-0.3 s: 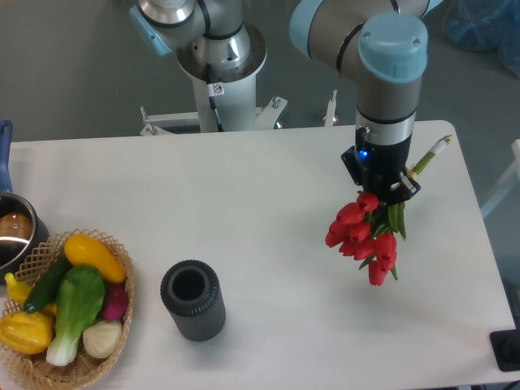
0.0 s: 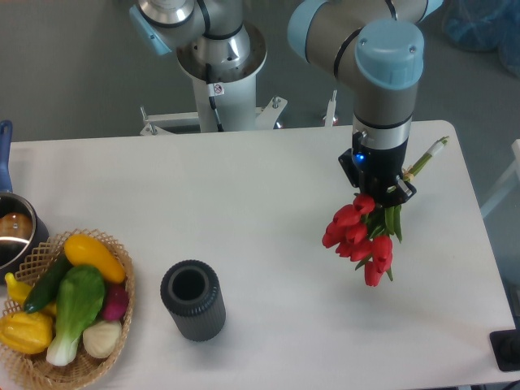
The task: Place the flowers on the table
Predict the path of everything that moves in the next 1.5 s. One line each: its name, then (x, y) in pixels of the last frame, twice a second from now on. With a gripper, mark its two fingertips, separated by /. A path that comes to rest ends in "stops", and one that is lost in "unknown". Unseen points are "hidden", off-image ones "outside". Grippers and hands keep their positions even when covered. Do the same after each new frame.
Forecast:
bouquet of red tulips: (377, 219) (359, 228) (338, 245) (310, 265)
black robot gripper: (371, 200)/(383, 206) (356, 214)/(367, 220) (334, 235)/(345, 241) (310, 242)/(335, 253)

